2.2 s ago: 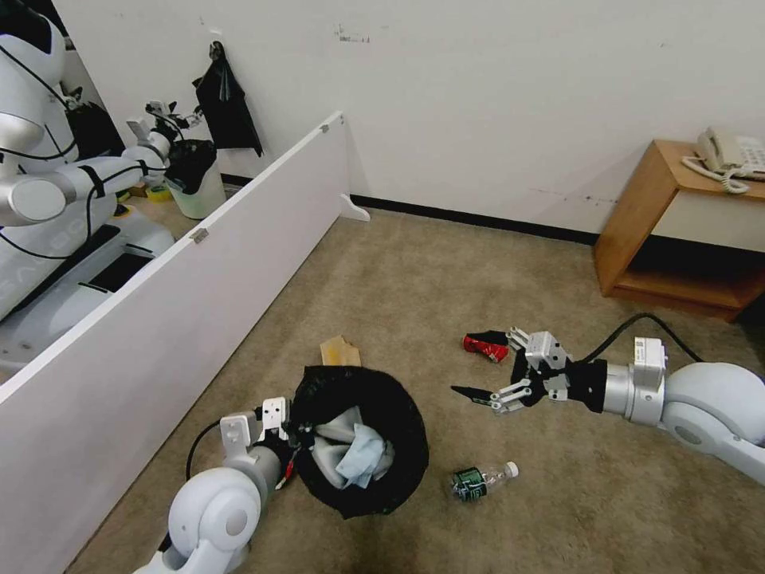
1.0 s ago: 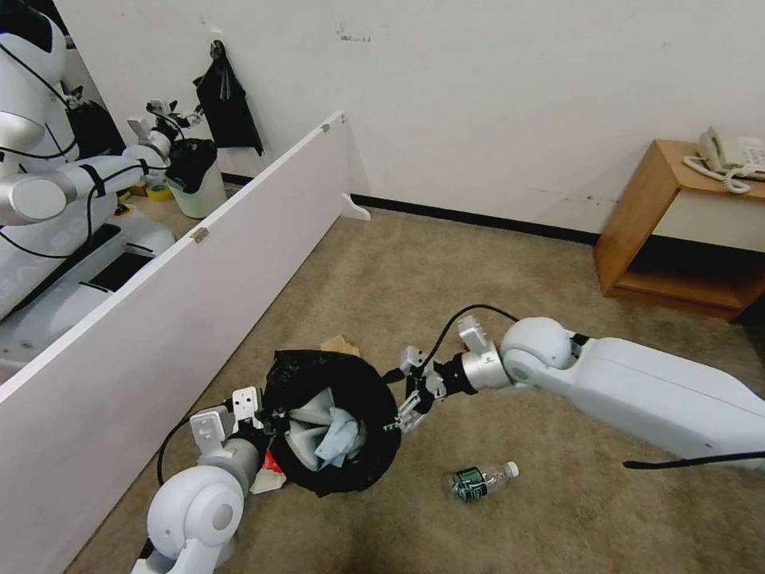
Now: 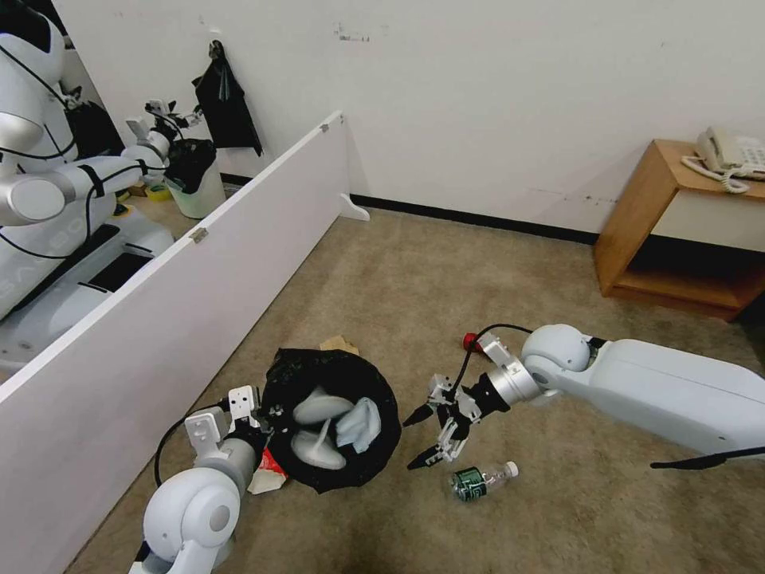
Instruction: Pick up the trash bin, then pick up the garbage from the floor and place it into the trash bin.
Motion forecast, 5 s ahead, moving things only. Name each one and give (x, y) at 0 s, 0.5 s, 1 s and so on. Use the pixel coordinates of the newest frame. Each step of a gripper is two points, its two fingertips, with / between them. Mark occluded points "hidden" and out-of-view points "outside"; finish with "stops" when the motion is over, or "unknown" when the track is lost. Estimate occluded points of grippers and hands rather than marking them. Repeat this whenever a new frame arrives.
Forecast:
robot's right gripper: (408, 423)/(413, 464) (422, 418)/(428, 459) (454, 425)/(462, 465) (468, 431)/(476, 471) (479, 442)/(490, 482) (488, 442)/(500, 481) (487, 441)/(498, 479) (488, 446)/(498, 483) (494, 452)/(504, 488) (495, 454)/(503, 489) (500, 458)/(506, 493)

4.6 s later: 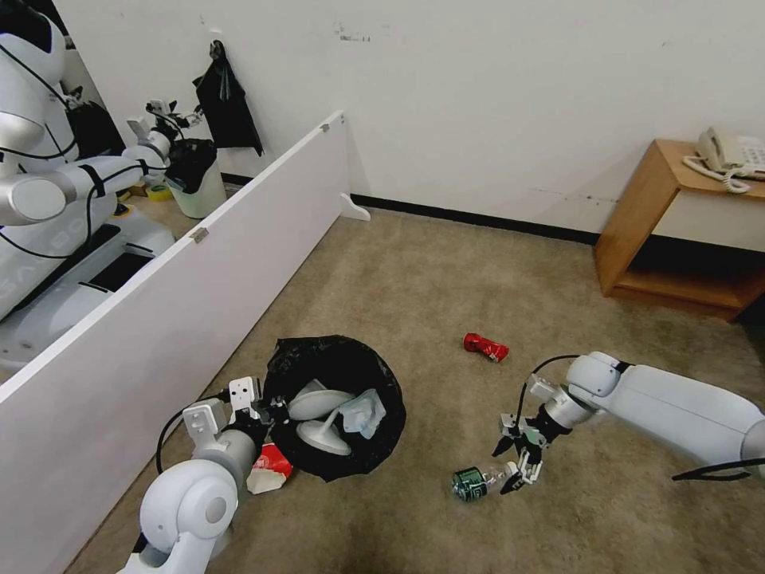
robot's right gripper: (497, 454)/(505, 490) (499, 459)/(506, 493) (498, 457)/(503, 490) (497, 455)/(502, 487) (499, 457)/(504, 488) (499, 456)/(503, 487) (494, 450)/(497, 481) (488, 447)/(491, 477) (482, 447)/(485, 477) (478, 456)/(483, 487) (484, 463)/(489, 493)

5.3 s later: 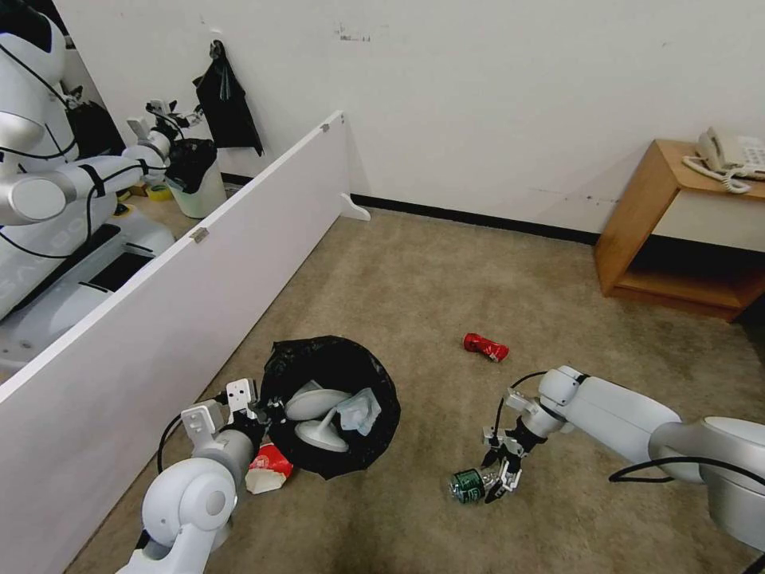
trash bin with black liner: (330, 405) (330, 403) (330, 403) (331, 403) (332, 403) (335, 409) (343, 417) (349, 419) (351, 419) stops
plastic bottle with green label: (479, 483) (477, 484) (476, 483) (474, 479) (475, 475) (473, 462) (484, 434) (513, 387) (540, 328) (483, 257) (408, 234)
robot's left gripper: (283, 391)/(283, 391) (283, 389)/(283, 389) (283, 389)/(283, 389) (283, 389)/(283, 389) (285, 390)/(286, 390) (288, 391)/(288, 391) (295, 397)/(295, 397) (303, 399)/(303, 399) stops
robot's right gripper: (484, 467)/(489, 498) (483, 471)/(488, 503) (479, 471)/(484, 502) (476, 470)/(478, 492) (478, 474)/(478, 484) (483, 464)/(484, 471) (476, 437)/(477, 445) (535, 396)/(533, 404) (542, 328)/(539, 336) (490, 265)/(486, 274) (415, 242)/(409, 252)

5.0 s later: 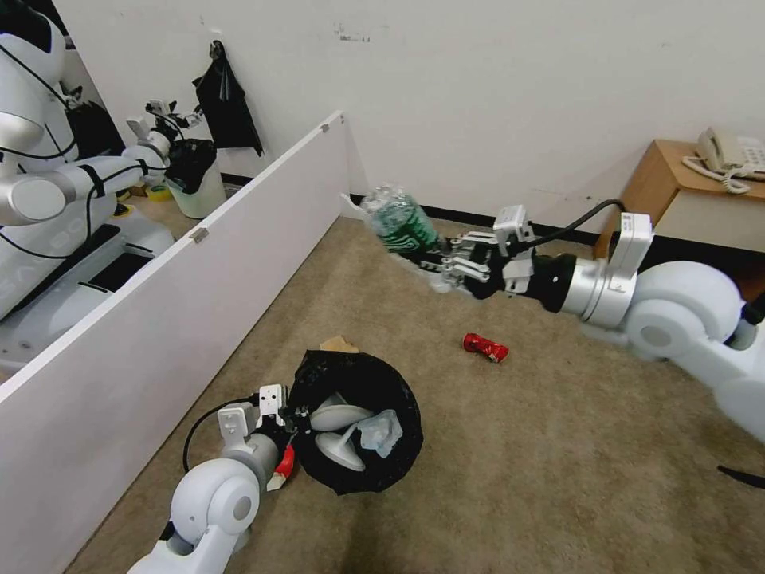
plastic bottle with green label: (408, 234) (353, 275) (325, 328) (320, 354) (318, 362) (301, 402) (276, 462) (262, 500) (265, 506) stops
robot's right gripper: (415, 242)/(409, 252) (354, 280)/(349, 293) (327, 340)/(323, 355) (331, 360)/(327, 374) (330, 356)/(323, 383) (339, 347)/(324, 404) (344, 354)/(331, 412) (348, 351)/(335, 408) (351, 349)/(339, 405) (356, 339)/(342, 396) (382, 300)/(367, 354)

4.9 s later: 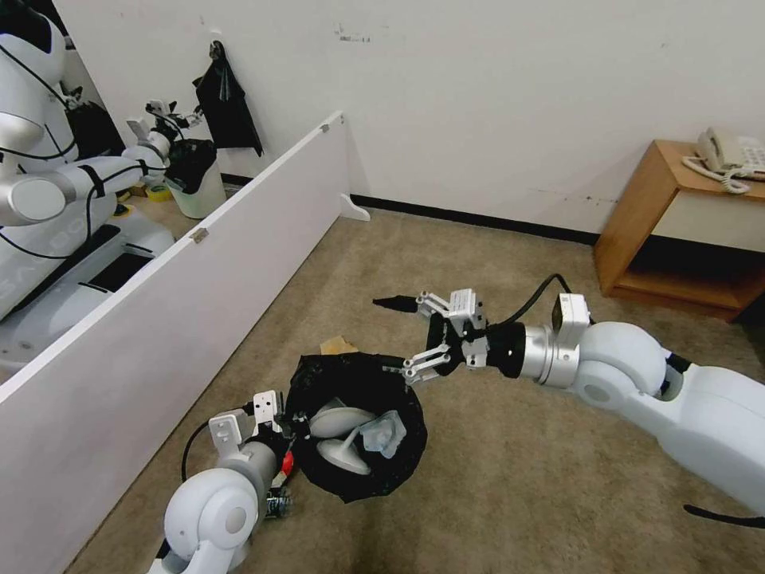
trash bin with black liner: (356, 426) (352, 437) (346, 442) (343, 443) (344, 442) (344, 443) (342, 443) (339, 442) (338, 440) stops
robot's left gripper: (307, 405)/(307, 405) (301, 418)/(302, 418) (295, 425)/(295, 425) (288, 426)/(288, 426) (291, 425)/(291, 425) (293, 426)/(293, 426) (290, 426)/(290, 426) stops
robot's right gripper: (378, 306)/(363, 360) (399, 278)/(376, 322) (408, 282)/(383, 320) (416, 281)/(389, 316) stops

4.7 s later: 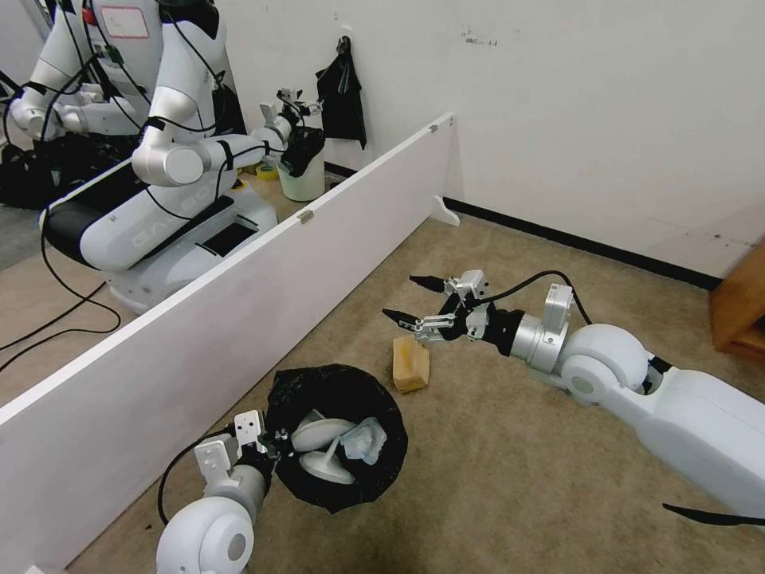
trash bin with black liner: (337, 436) (336, 436) (335, 435) (333, 434) (329, 432) (330, 431) (331, 431) (329, 432) (321, 437) (312, 443) (306, 450)
robot's left gripper: (285, 422)/(285, 422) (286, 422)/(287, 422) (284, 421)/(284, 421) (282, 420)/(282, 420) (278, 416)/(279, 416) (281, 411)/(281, 411) (281, 413)/(281, 413) (281, 412)/(281, 412) (279, 415)/(279, 414) (270, 417)/(270, 417) (248, 441)/(248, 441)
robot's right gripper: (415, 279)/(388, 312) (415, 279)/(389, 312) (415, 282)/(390, 315) (415, 283)/(390, 316) (415, 284)/(390, 316) (397, 294)/(372, 324) (421, 300)/(396, 330) (421, 302)/(396, 332) (423, 307)/(399, 340) (428, 313)/(404, 345) (426, 319)/(403, 349)

